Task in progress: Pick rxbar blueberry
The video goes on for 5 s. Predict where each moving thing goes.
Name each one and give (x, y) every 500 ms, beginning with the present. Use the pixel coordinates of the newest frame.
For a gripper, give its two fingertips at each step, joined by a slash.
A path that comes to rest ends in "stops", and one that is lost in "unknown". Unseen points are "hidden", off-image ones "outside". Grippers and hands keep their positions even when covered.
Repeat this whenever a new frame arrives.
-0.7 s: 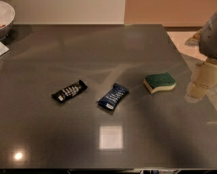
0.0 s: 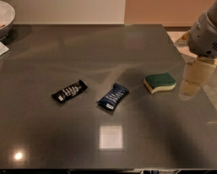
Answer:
blue snack bar: (113, 97) (113, 97) (113, 97) (113, 97) (113, 97) (113, 97) (114, 98) (114, 98) (115, 91) (117, 83) (115, 70)
robot gripper: (175, 45)/(184, 98) (149, 51)/(166, 99) (126, 58)/(149, 104) (109, 68)/(136, 109) (101, 75)/(130, 113) (99, 82)/(126, 114) (103, 89)/(123, 110) (107, 92)/(119, 104) (108, 86)/(117, 97) (111, 78)/(120, 88) (110, 63)/(118, 74)

